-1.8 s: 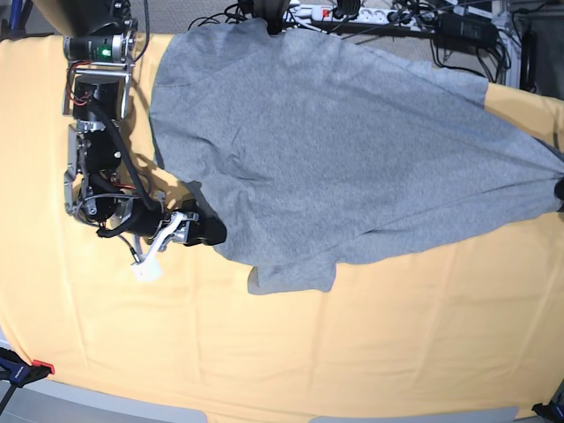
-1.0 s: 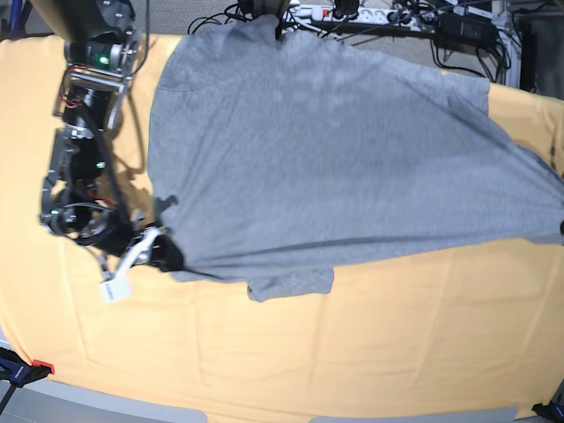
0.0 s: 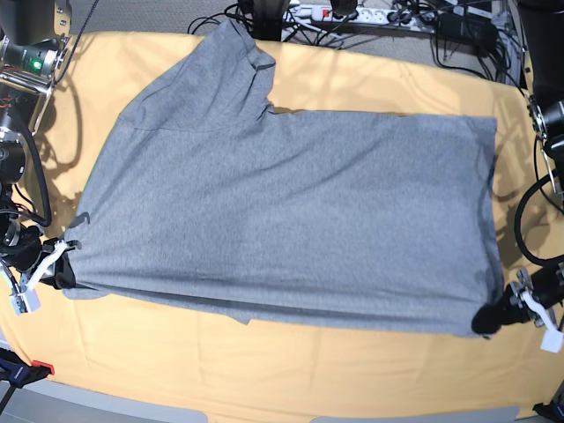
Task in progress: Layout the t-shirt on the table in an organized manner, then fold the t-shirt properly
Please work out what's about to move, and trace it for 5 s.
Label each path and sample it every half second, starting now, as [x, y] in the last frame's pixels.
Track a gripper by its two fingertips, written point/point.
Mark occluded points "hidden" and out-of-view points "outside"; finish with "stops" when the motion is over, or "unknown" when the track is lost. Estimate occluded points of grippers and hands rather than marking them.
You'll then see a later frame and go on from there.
grey t-shirt: [285, 204] [280, 234] [275, 237] [273, 232] [273, 232] [273, 232] [273, 232] [274, 232] [272, 230] [263, 225] [261, 224]
robot's left gripper: [482, 328]/[481, 329] [495, 363]/[495, 363] [489, 371]/[476, 373] [501, 333]/[485, 335] [510, 285]/[496, 288] [530, 284]/[516, 288] [529, 285]/[516, 288] [545, 284]/[532, 288] [545, 284]/[532, 288] [550, 281]/[537, 285] [538, 192]/[524, 197]
robot's right gripper: [74, 290]/[71, 291] [69, 314]/[66, 315] [71, 322]/[49, 325] [63, 289]/[39, 296] [77, 222]/[64, 226] [101, 168]/[91, 169] [126, 156]/[116, 156] [143, 157]/[130, 158] [121, 162]/[119, 163] [99, 138]/[97, 139] [99, 139]/[97, 140]

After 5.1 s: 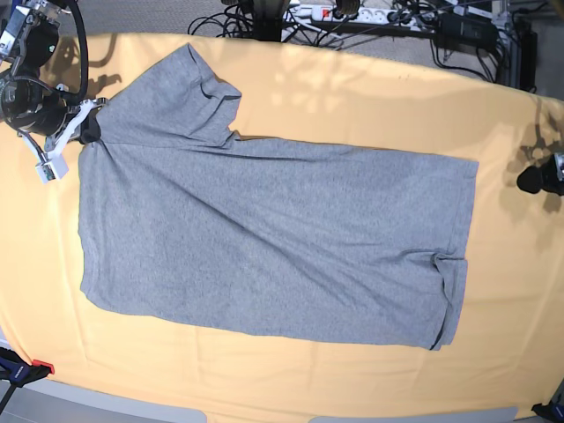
grey t-shirt: [261, 224] [261, 224] [261, 224] [261, 223] [260, 221] [261, 215] [262, 209] [265, 187] [268, 159] [268, 145] [268, 133]
robot's left gripper: [535, 186]/[521, 190] [507, 185]/[492, 188] [482, 188]/[466, 186] [458, 182]/[457, 181] [479, 185]/[478, 185] [464, 193]/[463, 192] [455, 152]/[454, 150] [481, 128]/[481, 127] [490, 99]/[489, 97] [495, 89]/[494, 87] [508, 86]/[507, 85]
robot's right gripper: [99, 139]/[97, 140] [99, 140]/[98, 140] [99, 140]/[98, 141] [99, 140]/[97, 141] [85, 148]/[83, 149] [96, 144]/[95, 146] [85, 114]/[84, 116] [82, 79]/[80, 81] [72, 42]/[70, 44] [63, 12]/[62, 14] [61, 4]/[59, 6]

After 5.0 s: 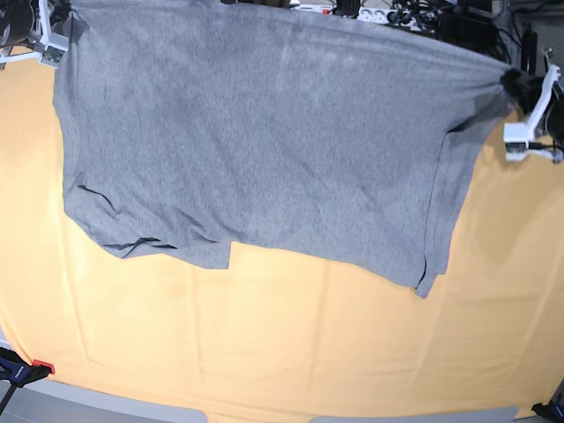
robot's left gripper: [508, 86]/[507, 85] [502, 43]/[502, 42] [510, 64]/[503, 32] [513, 180]/[501, 143] [541, 251]/[520, 237] [496, 233]/[478, 233] [476, 253]/[455, 256] [423, 249]/[406, 249] [446, 278]/[432, 279] [433, 271]/[432, 271] [430, 268]/[429, 268]
robot's right gripper: [61, 4]/[59, 6] [60, 4]/[58, 6] outside/[53, 15] [31, 62]/[16, 85] [26, 68]/[11, 90] [26, 68]/[11, 90] [26, 67]/[11, 90] [26, 67]/[11, 90] [32, 75]/[16, 98] [36, 175]/[16, 196] [66, 230]/[51, 229]

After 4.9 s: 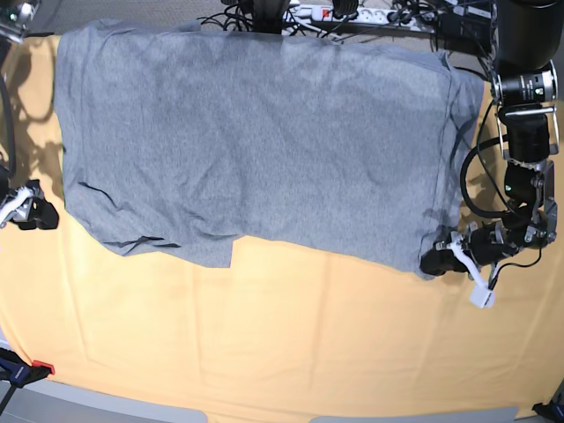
grey t-shirt: [264, 141] [264, 141] [263, 145] [265, 167] [264, 184] [262, 199] [258, 204] [252, 198] [252, 192] stops
robot's left gripper: [430, 270]/[429, 270] [430, 268]/[429, 268] [434, 285]/[432, 285] [467, 341]/[465, 340] [473, 360]/[472, 360] [480, 378]/[479, 378] [462, 363]/[460, 362] [456, 357]/[452, 357] [492, 345]/[461, 344] [488, 324]/[458, 321] [480, 301]/[451, 299]
robot's right gripper: [59, 228]/[41, 231] [91, 218]/[80, 214] [78, 244]/[77, 243] [63, 276]/[61, 276] [70, 316]/[68, 315] [69, 322]/[66, 322] [63, 326]/[60, 326] [61, 325]/[56, 325] [71, 339]/[48, 336] [80, 314]/[56, 310] [85, 291]/[61, 283]

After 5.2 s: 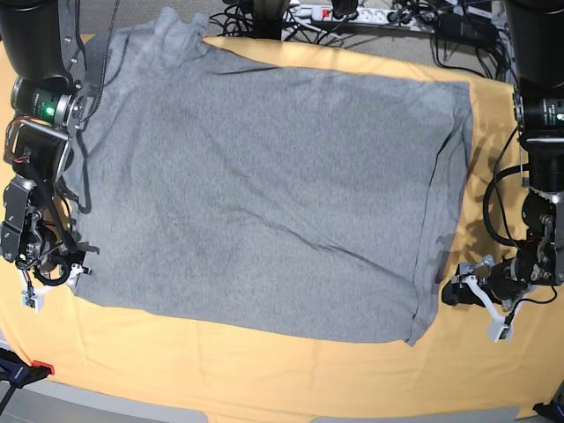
grey t-shirt: [252, 189] [253, 189] [254, 189] [260, 187] [264, 184] [264, 184] [264, 184] [264, 184] [261, 188] stops
robot's right gripper: [82, 283]/[58, 274] [77, 273]/[73, 272] [100, 273]/[97, 274] [120, 245]/[116, 248] [147, 182]/[143, 185] [149, 197]/[123, 222] [132, 273]/[106, 282] [147, 271]/[139, 271] [133, 338]/[132, 338] [122, 341]/[120, 341] [155, 331]/[153, 332]

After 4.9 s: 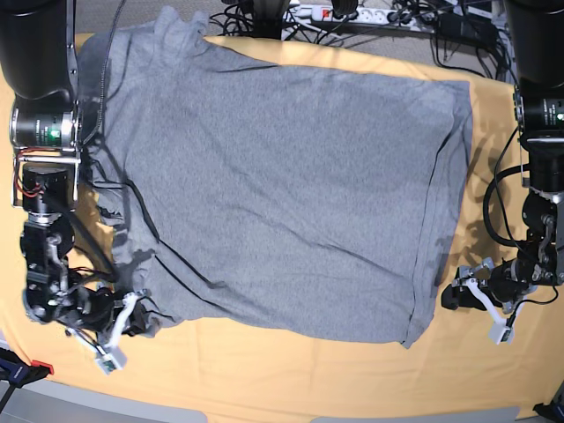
grey t-shirt: [261, 189] [257, 192] [256, 193] [256, 193] [256, 193] [256, 193] [255, 193] [253, 193] [249, 193] [244, 193] [241, 193]
robot's left gripper: [478, 306]/[449, 304] [478, 306]/[449, 304] [478, 306]/[449, 305] [478, 306]/[449, 305] [477, 307]/[448, 306] [476, 307]/[448, 306] [476, 307]/[448, 306] [476, 307]/[448, 306] [476, 307]/[448, 306] [492, 316]/[465, 320] [484, 292]/[464, 294]
robot's right gripper: [149, 332]/[148, 332] [129, 370]/[115, 373] [136, 390]/[109, 395] [161, 284]/[144, 294] [150, 252]/[139, 258] [140, 269]/[119, 281] [133, 266]/[131, 268] [93, 286]/[90, 287] [57, 274]/[54, 274] [59, 282]/[32, 284] [52, 293]/[41, 290]

